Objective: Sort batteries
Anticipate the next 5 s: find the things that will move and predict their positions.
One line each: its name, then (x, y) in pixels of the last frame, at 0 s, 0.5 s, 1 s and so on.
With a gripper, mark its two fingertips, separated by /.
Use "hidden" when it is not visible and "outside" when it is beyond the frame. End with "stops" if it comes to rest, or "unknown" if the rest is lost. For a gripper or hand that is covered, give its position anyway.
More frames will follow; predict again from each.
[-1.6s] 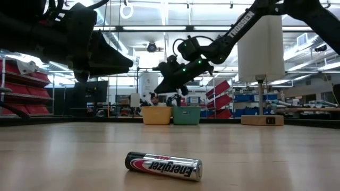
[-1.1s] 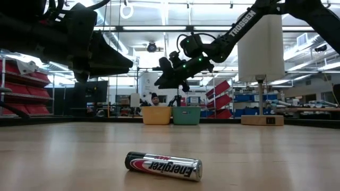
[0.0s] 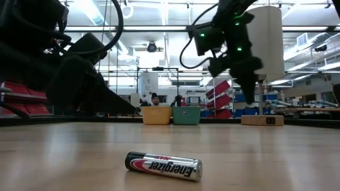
dark battery: hidden hidden hidden hidden hidden hidden hidden hidden hidden (323, 126) (275, 110)
robot's left gripper: (134, 111)/(135, 111) (139, 106)/(142, 104) (144, 101)/(147, 97) (146, 97)/(150, 93) (146, 97)/(150, 93) (146, 97)/(150, 93) (146, 97)/(150, 92) (145, 99)/(148, 95) (147, 100)/(150, 96) stops
robot's right gripper: (250, 103)/(250, 103) outside outside outside outside outside (327, 112)/(318, 110) outside outside outside (270, 111)/(270, 111)

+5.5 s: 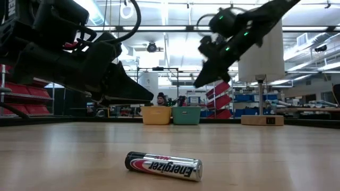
robot's left gripper: (150, 101)/(153, 98) (151, 99)/(154, 96) (150, 100)/(153, 96) (150, 100)/(153, 96) (150, 100)/(153, 96) (149, 98)/(150, 93) (160, 102)/(155, 98) (186, 59)/(182, 42) (205, 70)/(202, 47) (245, 75)/(256, 54) (246, 71)/(258, 48)
robot's right gripper: (195, 85)/(196, 85) (162, 89)/(162, 89) (146, 97)/(147, 97) (147, 97)/(148, 97) (149, 99)/(153, 100) (166, 76)/(169, 78) (227, 72)/(227, 75) outside/(331, 103) outside outside outside

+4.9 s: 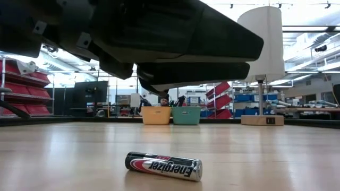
robot's left gripper: (246, 70)/(258, 48) (234, 97)/(243, 84) (231, 99)/(241, 88) (228, 102)/(239, 92) (226, 106)/(237, 96) (226, 106)/(237, 96) (220, 105)/(233, 98) (217, 93)/(233, 84) (219, 85)/(235, 72) (217, 86)/(233, 73) (213, 87)/(229, 76)

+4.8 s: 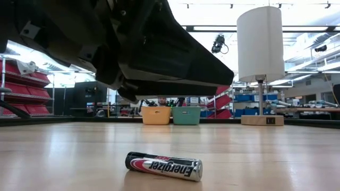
robot's left gripper: (216, 89)/(231, 77) (208, 94)/(223, 85) (207, 79)/(221, 66) (204, 74)/(218, 63) (195, 86)/(208, 82) (163, 101)/(168, 104) (125, 54)/(120, 40) (119, 81)/(122, 82) (139, 102)/(145, 105) (138, 114)/(139, 117) (139, 116)/(137, 116)
robot's right gripper: outside outside outside outside outside outside (245, 108)/(243, 108) (161, 81)/(162, 82) (163, 70)/(163, 70) (155, 92)/(156, 93) (159, 71)/(161, 74)

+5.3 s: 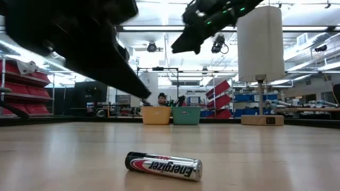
Energizer battery: (164, 166) (164, 166) (164, 166) (189, 148) (204, 137) hidden hidden hidden hidden hidden hidden
robot's left gripper: (149, 98)/(146, 97) (156, 91)/(152, 84) (159, 135)/(134, 144) (173, 177)/(167, 184) (201, 122)/(203, 123) (175, 86)/(177, 86) (154, 98)/(157, 97) (155, 75)/(161, 72) (112, 75)/(113, 66) outside outside
robot's right gripper: (170, 48)/(171, 52) (200, 35)/(199, 41) (219, 35)/(216, 42) (225, 33)/(222, 40) (244, 73)/(241, 76) (259, 79)/(257, 82) (262, 75)/(259, 77) (278, 85)/(274, 88) (283, 84)/(279, 87) (278, 72)/(274, 75) (262, 60)/(258, 63)

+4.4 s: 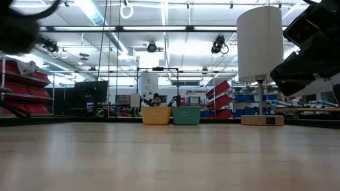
robot's left gripper: outside outside outside outside outside outside outside outside outside (119, 84)/(121, 85) (167, 80)/(168, 80)
robot's right gripper: (278, 72)/(274, 75) (267, 67)/(264, 69) (251, 49)/(248, 52) (260, 69)/(257, 72) (261, 74)/(258, 76) (256, 72)/(253, 74) (256, 72)/(253, 74) (260, 71)/(257, 73) (259, 64)/(255, 67) (257, 66)/(254, 69) (255, 69)/(253, 72)

